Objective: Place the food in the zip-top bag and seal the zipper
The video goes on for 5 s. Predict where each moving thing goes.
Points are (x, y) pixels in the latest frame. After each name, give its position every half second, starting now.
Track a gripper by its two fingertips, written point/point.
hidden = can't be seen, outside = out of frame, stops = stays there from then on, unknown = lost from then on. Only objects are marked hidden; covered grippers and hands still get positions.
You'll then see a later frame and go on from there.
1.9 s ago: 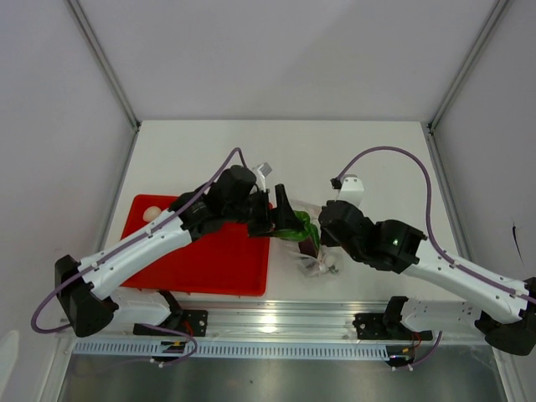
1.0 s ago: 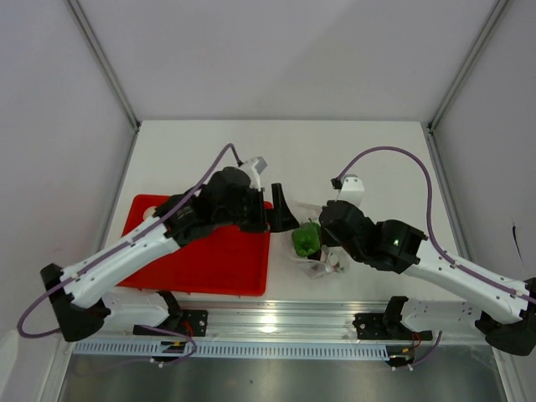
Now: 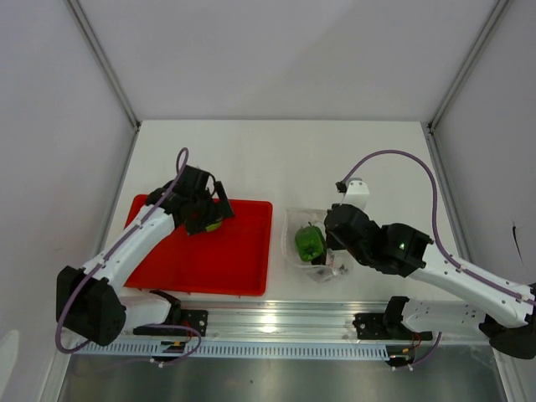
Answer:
light green bumpy fruit: (210, 220) (210, 220) (210, 220) (210, 220) (211, 220) (228, 211) (262, 214) (297, 231) (306, 235) (316, 256) (317, 258)
red chili pepper: hidden hidden hidden hidden hidden hidden hidden hidden (335, 272) (343, 267) (344, 266)
robot's left gripper: (207, 229)/(233, 217) (199, 227)/(225, 214) (197, 227)/(223, 216) (198, 224)/(222, 213) (201, 225)/(220, 215) (211, 203)/(230, 193) (262, 216)/(277, 217) (294, 233)/(309, 236) (297, 233)/(316, 235) (292, 230)/(315, 233) (234, 201)/(256, 195)

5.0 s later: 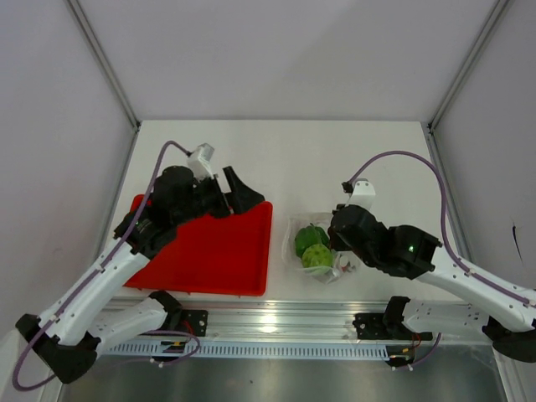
clear zip-top bag: (319, 246) (320, 247) (319, 248) (319, 248) (320, 248) (319, 248) (319, 249) (317, 248) (319, 245) (325, 242) (332, 242)
green bell pepper: (311, 241) (312, 242) (311, 243) (311, 243) (311, 243) (311, 243) (311, 246) (307, 247) (309, 243) (317, 239) (323, 239)
light green bumpy fruit: (317, 258) (319, 259) (318, 260) (317, 260) (318, 260) (318, 260) (318, 262) (315, 262) (317, 258) (323, 254) (330, 254)
red chili pepper: (344, 266) (346, 266) (345, 265) (345, 265) (345, 265) (345, 266) (345, 267) hidden hidden hidden (348, 255)
robot's left gripper: (240, 201)/(262, 197) (175, 225)/(196, 205) (153, 239)/(168, 215) (144, 243)/(156, 219) (141, 237)/(154, 215) (145, 236)/(157, 213) (142, 230)/(155, 206) (140, 229)/(153, 206) (138, 232)/(152, 209) (132, 216)/(154, 199) (136, 202)/(160, 199)
robot's right gripper: (329, 230)/(329, 230) (330, 230)/(330, 230) (328, 230)/(328, 230) (328, 231)/(328, 231) (328, 231)/(328, 231) (327, 231)/(327, 231) (327, 232)/(327, 232) (323, 232)/(323, 232) (325, 228)/(325, 228) (333, 225)/(333, 225) (340, 224)/(340, 224)

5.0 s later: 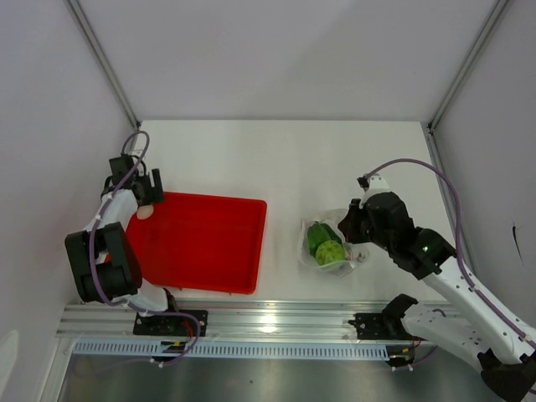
egg: (145, 212) (144, 213) (151, 215) (154, 221) (156, 223) (158, 220) (159, 218) (157, 217) (158, 215) hidden (249, 206)
robot's left gripper: (136, 202)/(160, 198) (135, 203)/(158, 203) (145, 205)/(166, 208) (142, 208)/(163, 211) (143, 209)/(168, 212) (142, 216)/(168, 215) (148, 221)/(170, 220) (150, 216)/(168, 216) (153, 215)/(168, 215) (176, 198)/(191, 195) (246, 205)/(255, 211)

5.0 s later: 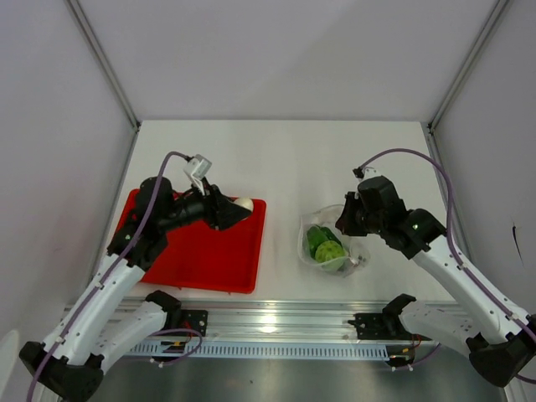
green bell pepper: (322, 241) (319, 242) (321, 241) (321, 237) (324, 235) (323, 238) (308, 245) (312, 246) (312, 243) (311, 240) (308, 240)
light green bumpy fruit: (330, 255) (328, 255) (328, 254) (329, 254) (333, 255) (336, 257) (328, 268) (330, 276) (323, 275) (318, 271) (321, 270)
egg: (243, 205) (306, 214) (311, 234) (310, 242) (313, 244) (319, 243) (324, 249) (331, 250) (330, 253) (329, 249) (327, 247)
red chili pepper: (351, 262) (350, 266) (347, 266) (349, 265) (355, 265) hidden (301, 264) hidden (312, 263) (309, 260) (307, 265)
robot's left gripper: (242, 204)/(251, 211) (307, 214)/(316, 221) (310, 218)/(331, 229) (283, 205)/(308, 217) (288, 231)/(306, 239) (321, 239)/(321, 239) (316, 223)/(316, 223) (316, 239)/(316, 239) (314, 230)/(314, 230) (314, 225)/(314, 225) (314, 224)/(314, 224)
robot's right gripper: (337, 224)/(337, 224) (336, 225)/(336, 225) (334, 221)/(334, 221) (336, 222)/(336, 222) (340, 223)/(340, 223) (341, 224)/(341, 224) (338, 225)/(338, 225) (324, 238)/(326, 238) (323, 252)/(342, 249) (328, 278)/(347, 273) (345, 269)/(346, 269)

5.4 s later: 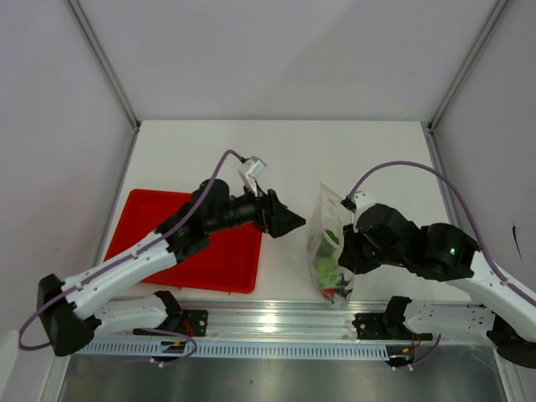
clear zip-top bag: (330, 247) (327, 280) (323, 262) (327, 269) (322, 276) (284, 272) (306, 309) (311, 320) (307, 314) (308, 309) (310, 307)
green bell pepper: (327, 245) (323, 279) (312, 262) (324, 263) (313, 277) (278, 257) (288, 310) (288, 324) (287, 320) (289, 312) (292, 305)
light green bumpy fruit: (327, 271) (321, 291) (318, 269) (323, 266) (315, 282) (277, 274) (305, 313) (310, 324) (307, 321) (307, 316) (309, 309)
dark purple food piece: (342, 288) (330, 311) (330, 294) (330, 291) (332, 308) (293, 299) (324, 337) (330, 346) (325, 344) (323, 339) (324, 333)
red chili pepper: (328, 293) (314, 314) (317, 303) (314, 291) (316, 317) (284, 309) (313, 351) (320, 362) (316, 360) (315, 354) (317, 346)
robot's left gripper: (288, 208)/(305, 219) (282, 210)/(285, 249) (283, 199)/(294, 233) (315, 202)/(310, 243) (314, 202)/(314, 239) (217, 166)/(247, 188) (266, 193)/(280, 228) (311, 231)/(301, 265) (317, 262)/(293, 291) (326, 259)/(310, 287) (326, 275)/(306, 298)
robot's right gripper: (340, 261)/(341, 260) (332, 285)/(332, 285) (336, 244)/(336, 243) (332, 263)/(332, 263) (324, 261)/(324, 261) (291, 283)/(292, 282) (321, 299)/(321, 299) (323, 300)/(323, 299) (325, 297)/(325, 296) (325, 297)/(325, 296) (329, 295)/(329, 295)

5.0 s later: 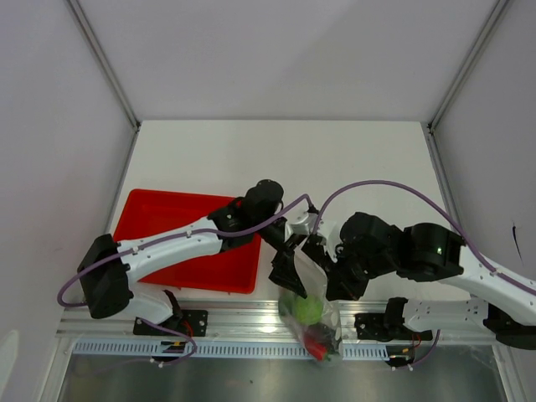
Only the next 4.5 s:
clear zip-top bag: (310, 307) (310, 305) (298, 278) (291, 259) (300, 266) (298, 262) (289, 254) (283, 256) (286, 258) (292, 260)
green bell pepper: (292, 305) (289, 302) (285, 278) (281, 259) (281, 263) (280, 263) (273, 266) (272, 273) stops
light green bumpy fruit: (308, 309) (311, 305) (307, 279) (301, 261) (301, 267) (301, 264) (296, 257) (295, 260) (295, 262) (297, 264)
dark purple food piece: (322, 334) (331, 326) hidden hidden (327, 274) (327, 270) (319, 260) (317, 257) (318, 262) (322, 269)
red chili pepper: (315, 347) (324, 339) (321, 301) (320, 274) (324, 287) (326, 282) (319, 273) (317, 269) (319, 274) (321, 282)
robot's left gripper: (328, 273)/(308, 297) (320, 282)/(320, 282) (311, 251)/(311, 251) (303, 249)/(303, 249) (303, 248)/(303, 248) (302, 246)/(302, 246) (293, 233)/(293, 233) (294, 236)/(294, 236) stops
robot's right gripper: (327, 295)/(328, 294) (334, 294)/(334, 294) (323, 272)/(345, 253) (312, 245)/(330, 235) (320, 250)/(321, 249) (310, 242)/(314, 238) (314, 261)/(320, 251) (312, 240)/(330, 225) (309, 235)/(323, 220) (308, 246)/(310, 241)

